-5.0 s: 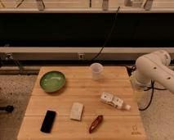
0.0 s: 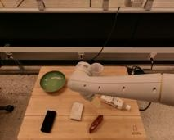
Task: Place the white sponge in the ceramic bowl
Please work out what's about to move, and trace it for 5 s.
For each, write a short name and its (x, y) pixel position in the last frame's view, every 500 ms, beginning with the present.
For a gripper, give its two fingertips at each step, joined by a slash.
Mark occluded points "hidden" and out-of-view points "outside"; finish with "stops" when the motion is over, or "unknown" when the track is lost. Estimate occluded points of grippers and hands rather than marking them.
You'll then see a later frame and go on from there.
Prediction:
robot's right gripper: (96, 108)/(81, 94) (93, 109)/(77, 96) (91, 110)/(75, 99) (90, 113)/(74, 103) (90, 116)/(74, 107) (91, 119)/(74, 111) (91, 123)/(74, 114) (92, 126)/(75, 117) (92, 129)/(75, 119) (92, 129)/(75, 120) (90, 126)/(72, 117)

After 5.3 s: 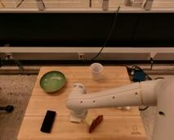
white sponge: (77, 114) (76, 111) (76, 109) (75, 107) (75, 104) (75, 102) (74, 99) (74, 97) (73, 95) (73, 92) (72, 91)
robot's right gripper: (89, 125)/(71, 116) (88, 123)/(70, 115) (85, 121)/(70, 114) (78, 118)/(73, 115) (76, 122)/(75, 121) (77, 115)/(76, 115) (78, 114)/(77, 113) (78, 109)/(77, 109) (77, 103)/(76, 103) (76, 99)/(75, 98) (74, 95)/(72, 94)

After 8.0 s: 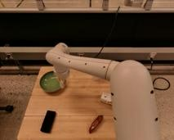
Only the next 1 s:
white sponge: (62, 81) (60, 81) (56, 79)
robot's right gripper: (64, 85)/(63, 85) (62, 85)/(61, 85) (58, 84)/(56, 84)

